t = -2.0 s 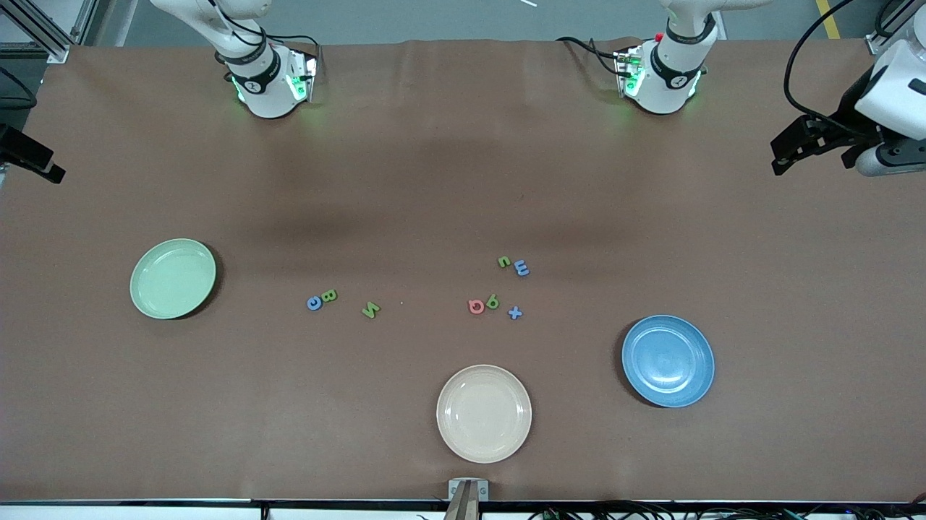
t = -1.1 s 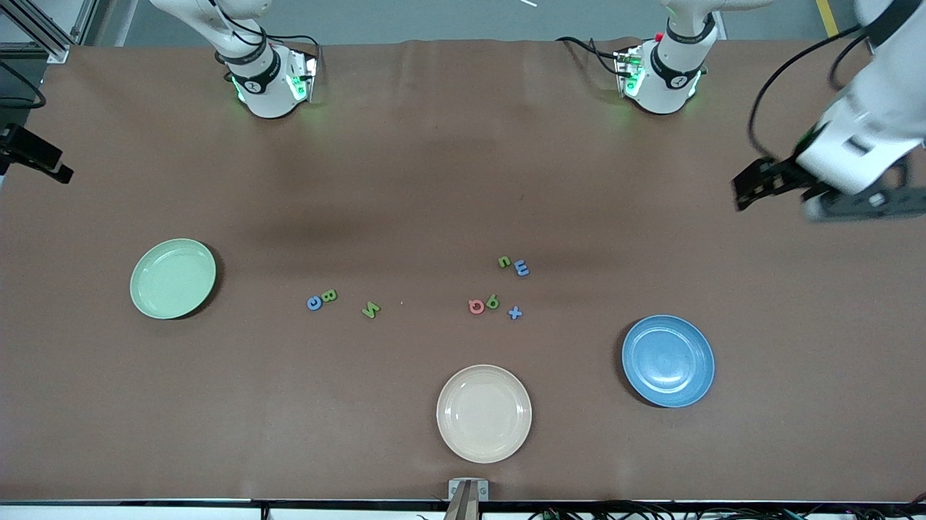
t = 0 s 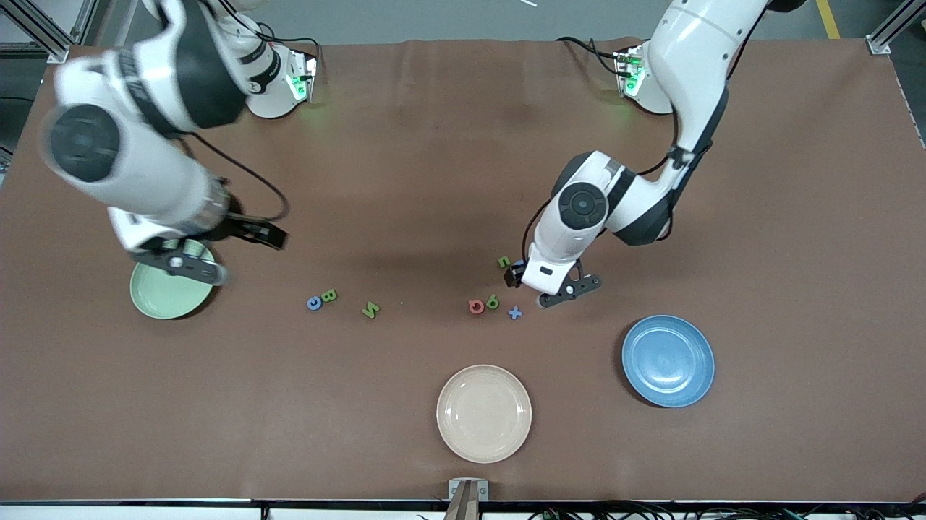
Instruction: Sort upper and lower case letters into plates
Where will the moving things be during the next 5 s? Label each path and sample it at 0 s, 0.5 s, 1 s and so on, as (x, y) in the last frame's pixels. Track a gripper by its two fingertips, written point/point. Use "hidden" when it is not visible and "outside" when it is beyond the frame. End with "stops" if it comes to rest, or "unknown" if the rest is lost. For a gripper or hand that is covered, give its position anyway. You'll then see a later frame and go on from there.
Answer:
blue lowercase m: (521, 267) hidden hidden hidden hidden hidden (658, 339) stops
robot's left gripper: (517, 284)/(551, 271) (510, 283)/(535, 269) (508, 277)/(526, 267) (511, 275)/(525, 266) (556, 303)/(564, 297) (657, 339)/(665, 332) (638, 343)/(660, 324) (526, 292)/(555, 268) (501, 274)/(525, 254) (494, 269)/(515, 252) (496, 267)/(509, 256)
robot's right gripper: (229, 229)/(277, 243) (308, 250)/(345, 275) (322, 266)/(356, 293) (327, 269)/(360, 295) (326, 264)/(359, 290) (378, 266)/(401, 299) (432, 275)/(444, 311) (465, 284)/(475, 317) (464, 288)/(475, 321) (470, 295)/(478, 324) (475, 292)/(483, 319)

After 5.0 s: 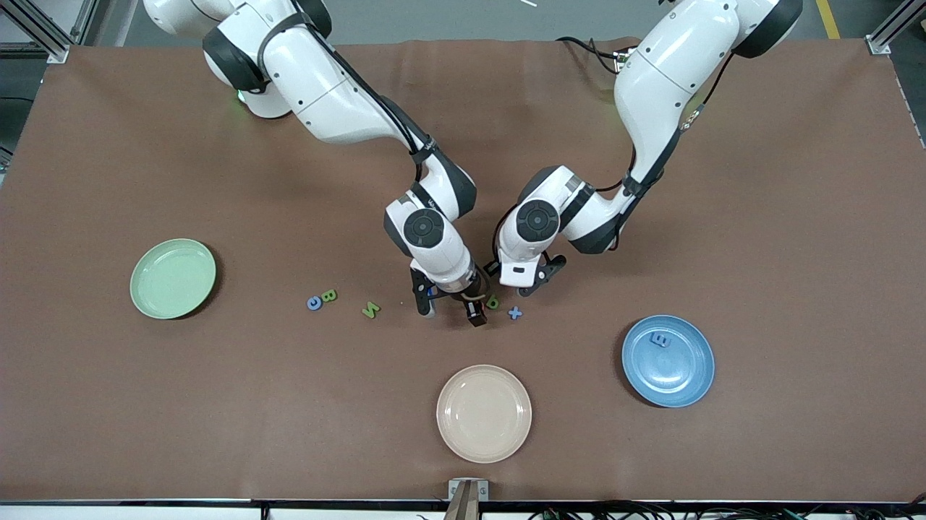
red uppercase Q: (476, 306) (476, 306) (476, 306) (476, 306) (476, 306) hidden hidden hidden hidden hidden (184, 254)
robot's left gripper: (496, 267)/(509, 256) (506, 277)/(514, 270) (599, 330)/(606, 322) (658, 350)/(667, 342) (636, 360)/(665, 339) (541, 330)/(571, 309) (495, 315)/(518, 300) (497, 319)/(519, 304) (505, 321)/(524, 308) (512, 322)/(521, 315) (617, 354)/(627, 348)
robot's right gripper: (475, 292)/(483, 320) (476, 292)/(483, 318) (477, 294)/(483, 317) (479, 300)/(483, 316) (479, 301)/(483, 315) (455, 291)/(461, 305) (395, 285)/(406, 298) (299, 275)/(315, 284) (224, 260)/(239, 264) (179, 252)/(194, 253) (180, 248)/(194, 249)

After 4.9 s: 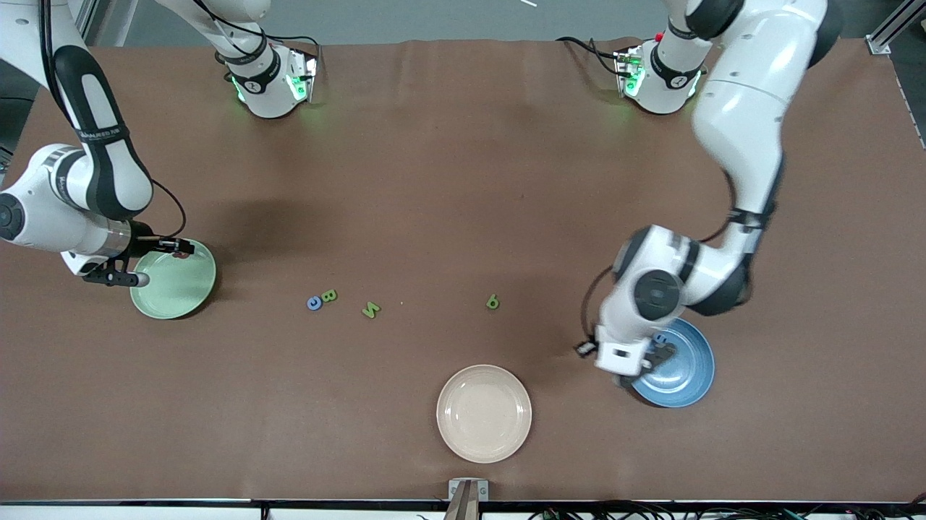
robot's left gripper: (591, 348)/(601, 342) (666, 359)/(680, 352) (582, 344)/(614, 323) (492, 305)/(520, 282) (481, 308)/(501, 288) (485, 311)/(501, 291) (486, 313)/(501, 295) (485, 313)/(498, 296) (488, 313)/(496, 304) (575, 341)/(584, 331) (659, 357)/(670, 349)
robot's right gripper: (177, 248)/(191, 249) (187, 251)/(201, 253) (184, 253)/(201, 255) (167, 260)/(202, 262) (233, 265)/(269, 276) (281, 275)/(306, 300) (297, 285)/(316, 314) (306, 291)/(319, 311) (311, 294)/(321, 308) (313, 297)/(320, 307) (282, 295)/(291, 305)

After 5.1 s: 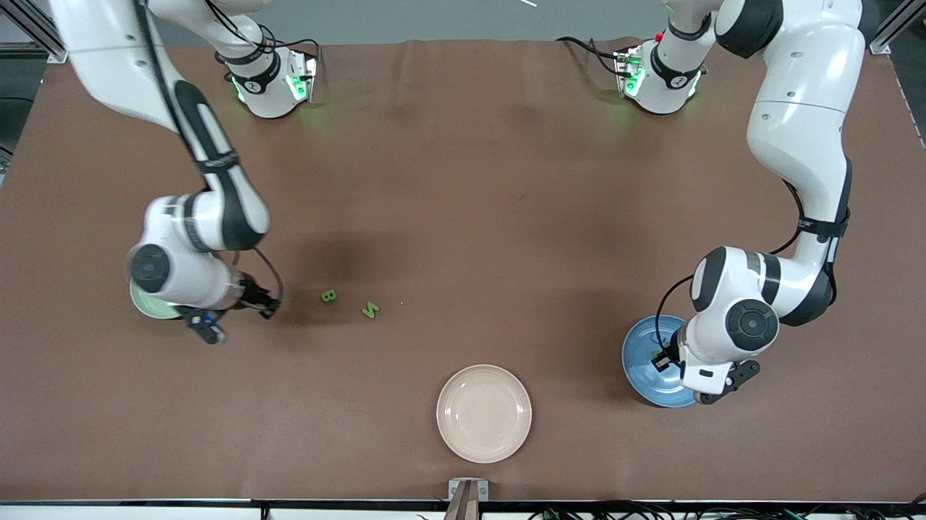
robot's left gripper: (662, 358)/(673, 350) (667, 356)/(678, 349) (664, 363)/(692, 346) (695, 353)/(738, 335) (745, 272)/(804, 263) (760, 181)/(820, 178) (747, 164)/(808, 162) (752, 163)/(815, 161) (754, 165)/(816, 162) (756, 155)/(819, 152) (755, 154)/(818, 151)
robot's right gripper: (270, 295)/(279, 304) (169, 274)/(180, 278) (168, 264)/(179, 267) (168, 261)/(179, 264) (168, 259)/(180, 262) (161, 254)/(192, 264) (241, 254)/(269, 279) (305, 270)/(324, 301) (320, 276)/(336, 305) (322, 284)/(334, 308) (325, 291)/(331, 303)

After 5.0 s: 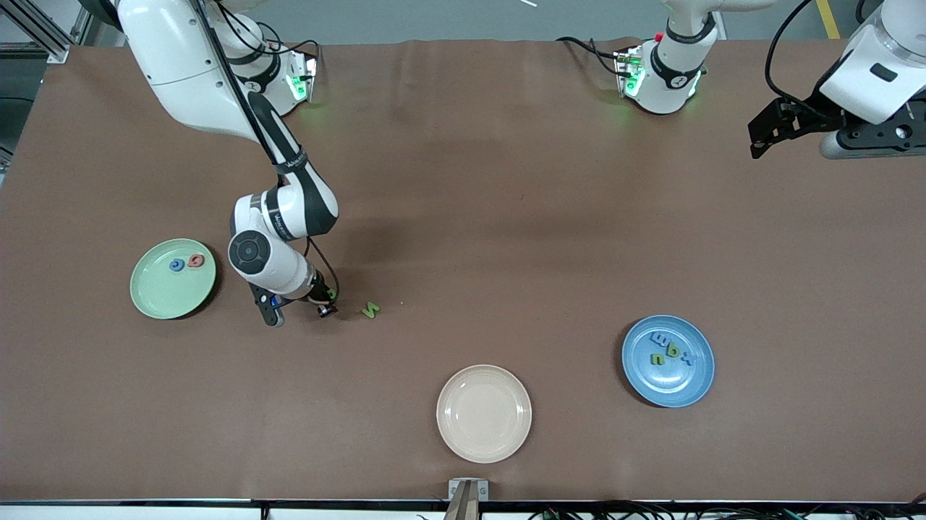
green uppercase B: (328, 296) (322, 295) hidden hidden hidden hidden (181, 286) stops
robot's right gripper: (325, 291)/(332, 303) (318, 291)/(323, 301) (221, 287)/(229, 295) (160, 284)/(169, 288) (172, 285)/(181, 289) (172, 278)/(195, 289) (255, 268)/(284, 293) (314, 294)/(345, 314) (333, 308)/(366, 325) (354, 300)/(386, 316) (357, 299)/(386, 313)

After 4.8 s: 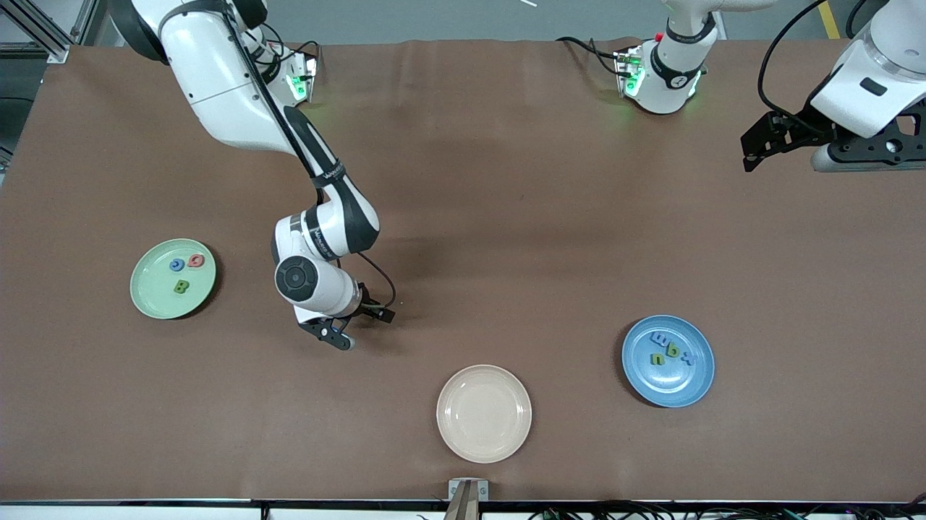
robot's right gripper: (356, 299)/(387, 314) (362, 301)/(383, 312) (367, 305)/(378, 311) (344, 307)/(355, 314) (218, 288)/(232, 292) (145, 284)/(159, 285) (158, 286)/(171, 287) (152, 283)/(175, 284) (118, 242)/(159, 243) (77, 196)/(131, 193) (49, 194)/(110, 190)

